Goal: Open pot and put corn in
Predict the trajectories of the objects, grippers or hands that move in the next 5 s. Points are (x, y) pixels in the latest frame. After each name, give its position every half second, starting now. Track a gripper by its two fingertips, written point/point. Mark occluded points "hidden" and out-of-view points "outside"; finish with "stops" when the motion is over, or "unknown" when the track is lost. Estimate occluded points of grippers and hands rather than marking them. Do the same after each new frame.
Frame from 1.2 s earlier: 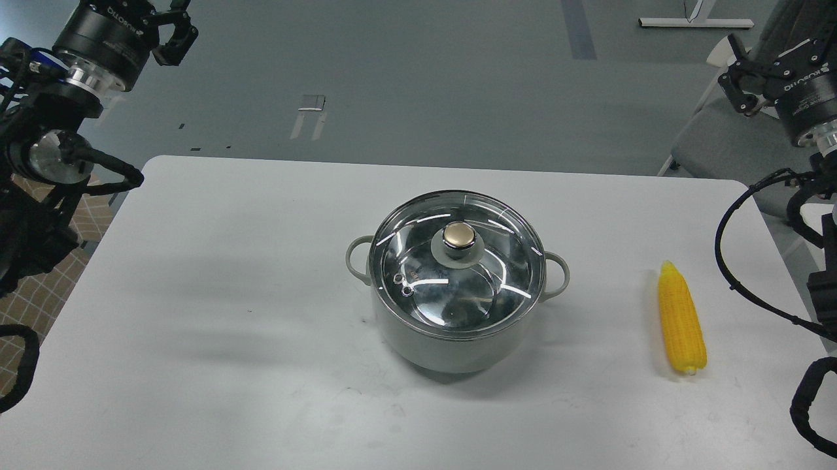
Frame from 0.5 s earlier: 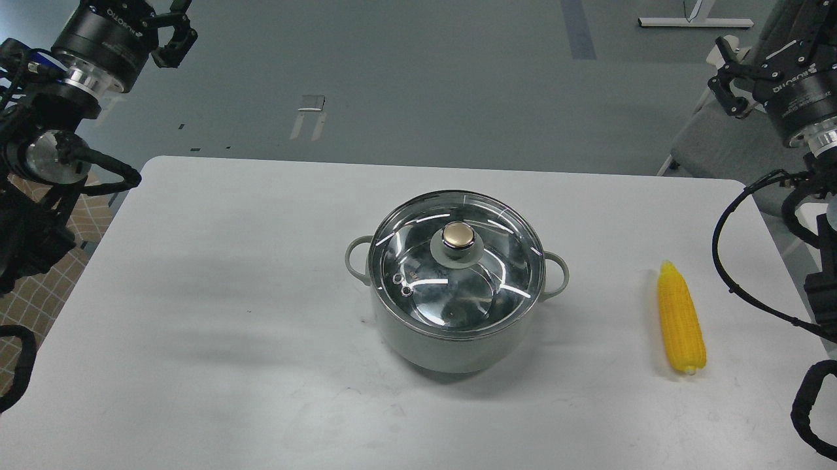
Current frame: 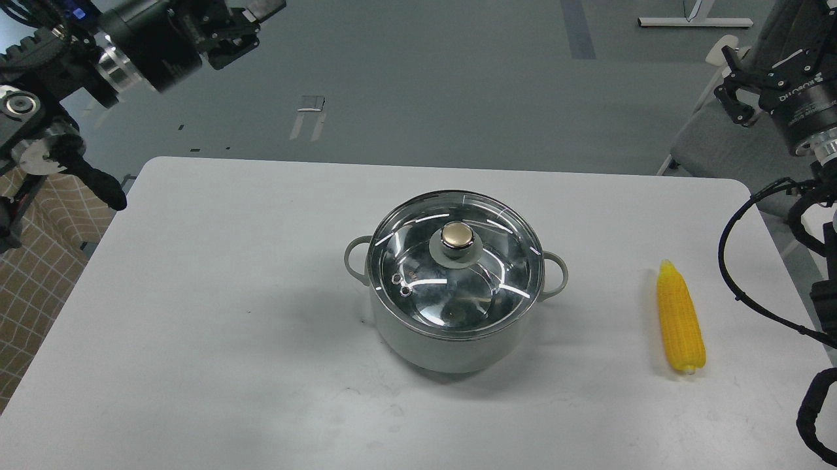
glass pot lid with gold knob: (456, 262) (456, 262) (456, 262) (456, 262) (451, 238) (350, 234) (250, 272) (187, 296) stops
yellow corn cob: (681, 319) (681, 319) (681, 319) (681, 319) (681, 319) (681, 319) (681, 319) (681, 319) (681, 319) (681, 319) (678, 294)
robot's left gripper: outside (471, 182)/(440, 145) (481, 244)/(459, 203) (481, 241)/(469, 222) (475, 218)/(465, 200) (276, 154)/(262, 145) (187, 246)/(171, 241) (202, 262)/(163, 251) (125, 38)/(110, 69) outside outside
robot's right gripper: outside/(733, 42) outside/(742, 44) outside/(740, 45) outside/(741, 43) outside/(740, 42) outside/(741, 46) outside/(740, 50) (826, 0)/(745, 54) (811, 51)/(790, 111) (722, 217)/(767, 237) (652, 295)/(689, 303)

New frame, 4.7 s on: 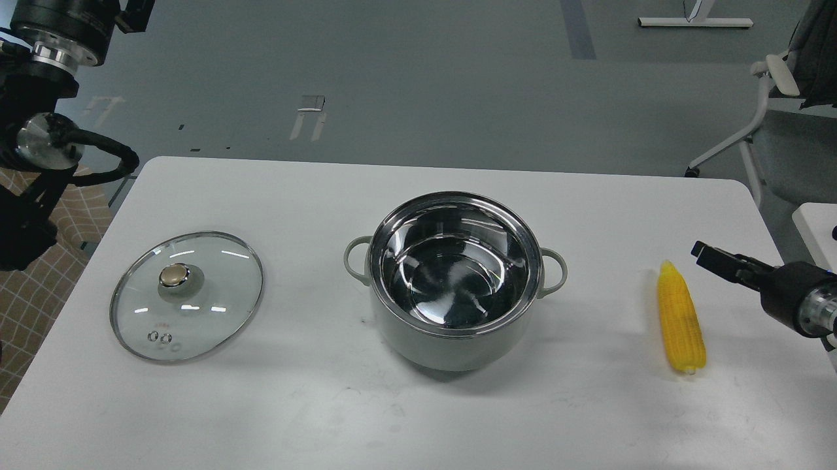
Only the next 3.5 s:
yellow corn cob: (681, 319) (677, 284) (672, 249) (605, 177) (480, 243) (462, 273) (454, 284) (452, 283)
robot's right gripper: (691, 253)/(737, 269) (654, 307)/(681, 312) (667, 301)/(667, 301) (597, 172)/(597, 172) (448, 237)/(465, 234) (434, 248)/(478, 240) (455, 181)/(501, 179) outside

